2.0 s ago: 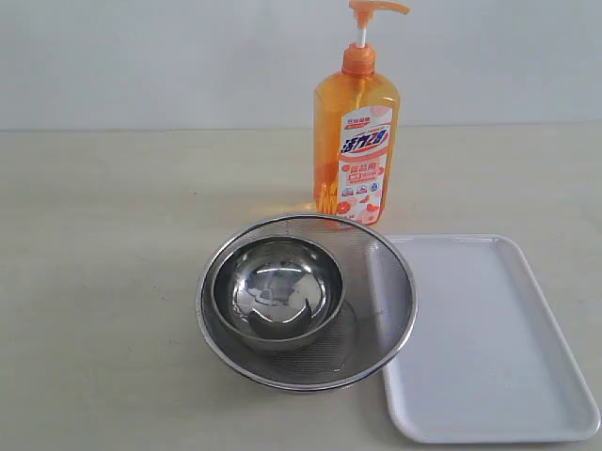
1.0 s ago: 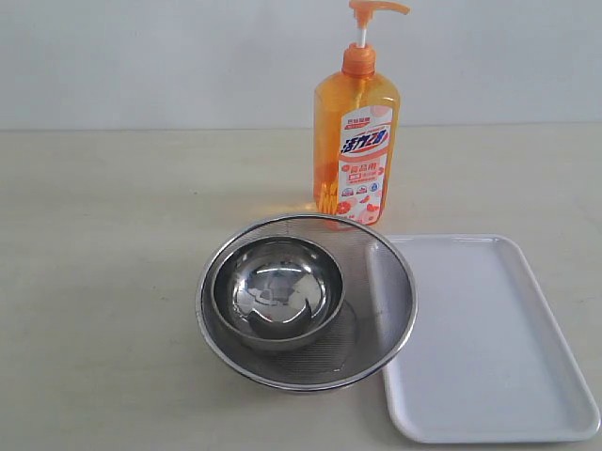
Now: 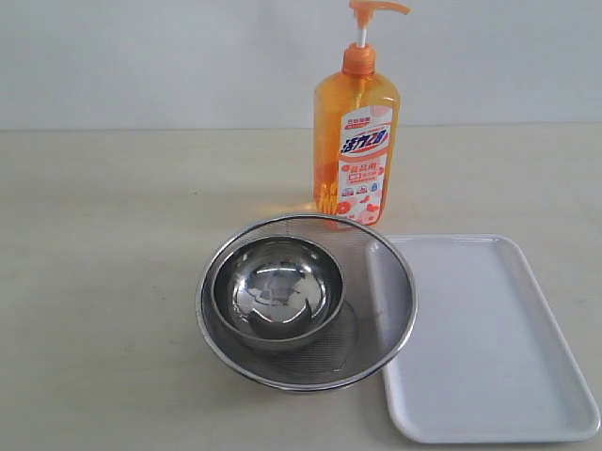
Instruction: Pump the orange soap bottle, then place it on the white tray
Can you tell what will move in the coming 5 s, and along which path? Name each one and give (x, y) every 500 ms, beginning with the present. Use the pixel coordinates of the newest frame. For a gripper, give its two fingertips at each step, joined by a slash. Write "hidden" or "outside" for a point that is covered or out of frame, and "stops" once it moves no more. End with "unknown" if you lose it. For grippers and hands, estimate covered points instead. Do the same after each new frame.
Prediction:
robot's left gripper: outside outside outside outside (92, 35)/(96, 37) (196, 46)/(199, 48) (218, 101)/(219, 103) (259, 131)/(261, 132) (262, 112)/(290, 140) (267, 108)/(293, 150) (289, 97)/(322, 140)

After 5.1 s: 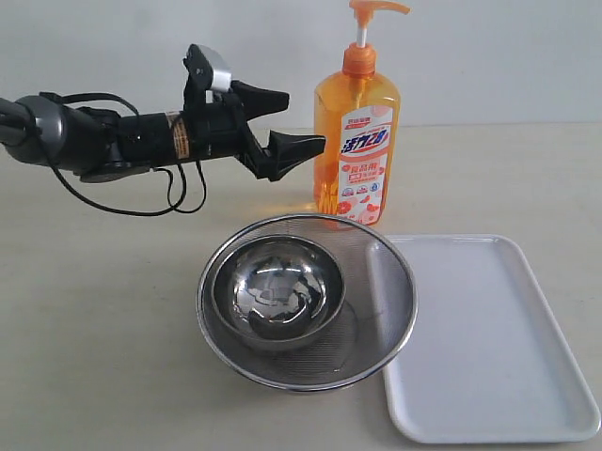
orange soap pump bottle: (357, 134) (357, 134) (363, 137) (364, 137) (364, 137) (365, 137) (365, 137) (351, 132) (245, 117) (112, 128) (64, 179)
robot's left gripper: (290, 98)/(323, 138) (322, 101)/(350, 143) (351, 97)/(385, 140) (361, 109)/(396, 149) (361, 109)/(396, 148) (366, 113)/(389, 139) (366, 114)/(389, 140) (364, 114)/(387, 142) (226, 79)/(261, 96) (19, 65)/(86, 74) (34, 151)/(108, 161)

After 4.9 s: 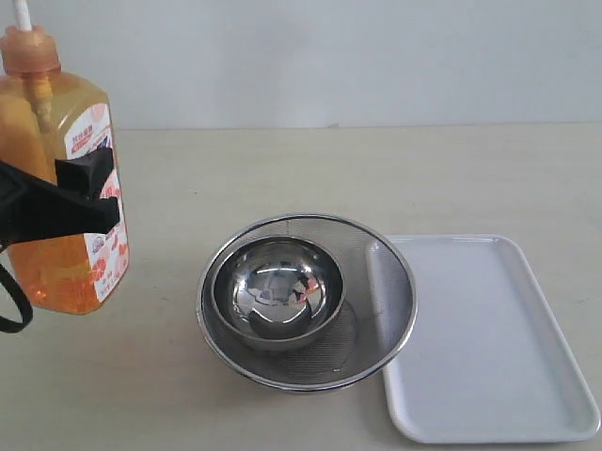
orange soap pump bottle: (56, 171) (98, 211) (110, 225) (116, 224) (119, 224) (121, 225) (132, 230) (140, 231) (141, 231) (139, 229) (145, 229)
robot's left gripper: (26, 139)/(100, 149) (70, 180)/(141, 192) (84, 198)/(152, 205) (91, 196)/(158, 204) (94, 195)/(161, 204) (95, 193)/(162, 205) (105, 198)/(171, 215) (118, 198)/(182, 219) (119, 198)/(182, 219) (118, 196)/(181, 220) (103, 196)/(170, 215)
robot's right gripper: outside outside outside outside outside outside (290, 22)/(290, 22) outside (175, 91)/(175, 91) (197, 2)/(197, 2) outside

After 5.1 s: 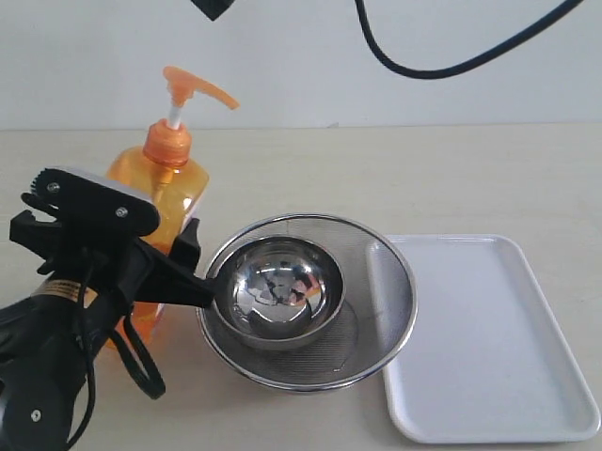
orange soap pump bottle: (147, 229) (146, 225) (161, 236) (165, 236) (165, 236) (165, 236) (164, 237) (161, 237) stops
robot's left gripper: (120, 195)/(187, 218) (116, 186)/(185, 212) (136, 201)/(200, 228) (140, 201)/(204, 228) (140, 201)/(204, 228) (140, 201)/(204, 228) (140, 201)/(204, 229) (138, 201)/(202, 229) (133, 201)/(198, 228) stops
robot's right gripper: outside outside (194, 27)/(194, 27) (191, 67)/(191, 67) (213, 72)/(213, 72) (210, 93)/(210, 93) (211, 104)/(211, 104) (209, 106)/(209, 106) (204, 113)/(204, 113) stops

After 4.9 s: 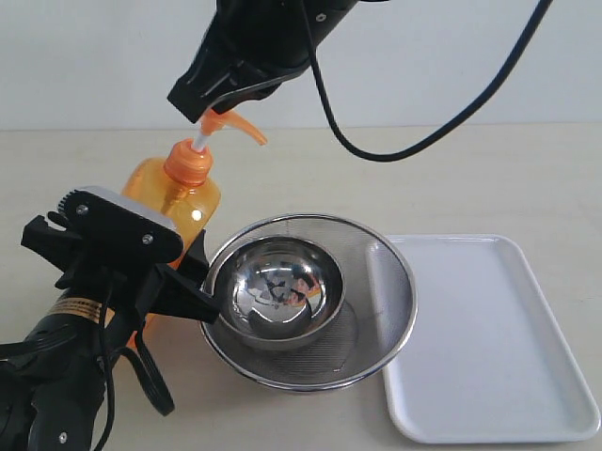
robot's right gripper: (204, 114)/(204, 114) (208, 83)/(208, 83) (230, 23)/(230, 23) (214, 84)/(214, 84) (220, 104)/(220, 104) (206, 105)/(206, 105) (205, 105)/(205, 105) (210, 124)/(210, 124) (209, 124)/(209, 124) (209, 124)/(209, 124) (226, 53)/(226, 53)

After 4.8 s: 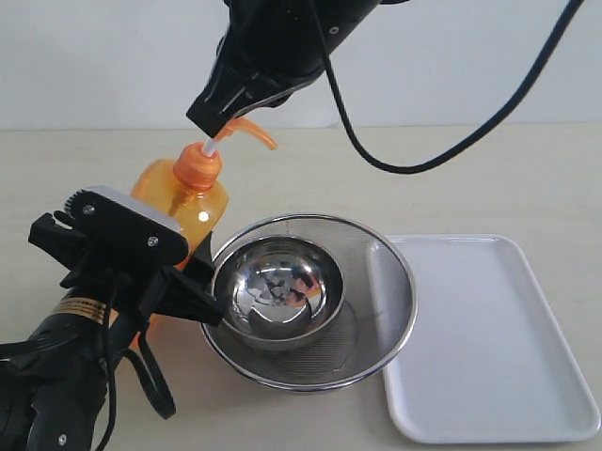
orange soap pump bottle: (163, 239) (161, 236) (128, 182) (94, 128) (93, 74) (235, 41) (439, 86) (537, 151) (540, 192) (522, 212) (513, 221)
robot's left gripper: (138, 200)/(202, 229) (135, 199)/(200, 226) (118, 200)/(185, 222) (60, 153)/(141, 168) (42, 21)/(136, 38) outside (423, 22)/(516, 60) (516, 99)/outside (494, 167)/(571, 193) (481, 175)/(555, 200) (474, 142)/(591, 177)
robot's right gripper: (219, 108)/(219, 108) outside outside outside outside outside stops

